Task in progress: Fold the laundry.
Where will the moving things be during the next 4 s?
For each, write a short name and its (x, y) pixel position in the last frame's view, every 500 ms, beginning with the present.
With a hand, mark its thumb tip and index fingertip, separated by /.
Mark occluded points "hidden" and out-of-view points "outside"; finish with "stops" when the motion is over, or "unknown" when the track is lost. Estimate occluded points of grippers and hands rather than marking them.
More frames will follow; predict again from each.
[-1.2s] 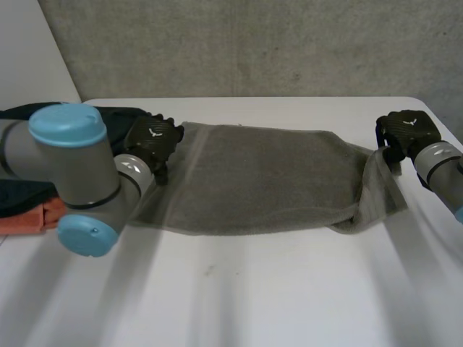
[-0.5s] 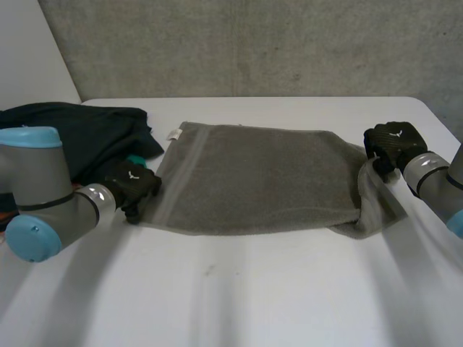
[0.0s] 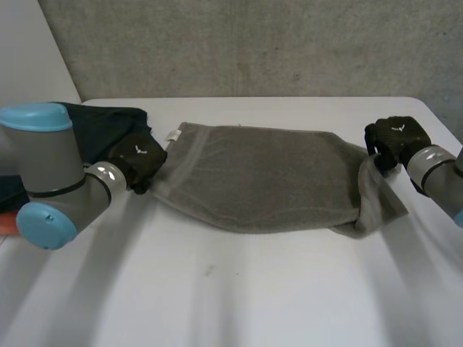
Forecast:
gray towel: (273, 179) (284, 174) (284, 174) (277, 177) (275, 185) (264, 151) (240, 80) (265, 161) (281, 210)
left robot hand: (141, 192)/(154, 178) (132, 159)/(146, 145) (122, 159)/(136, 145) (110, 181)/(123, 167) (109, 179)/(122, 167) (113, 114)/(125, 103) (106, 48)/(115, 38) (120, 161)/(134, 147) (128, 228)/(145, 212)
right robot hand: (382, 168)/(372, 154) (402, 172)/(376, 130) (408, 182)/(379, 139) (404, 196)/(381, 170) (403, 196)/(382, 180) (406, 140)/(388, 123) (411, 69)/(400, 50) (424, 160)/(403, 144) (432, 215)/(405, 200)

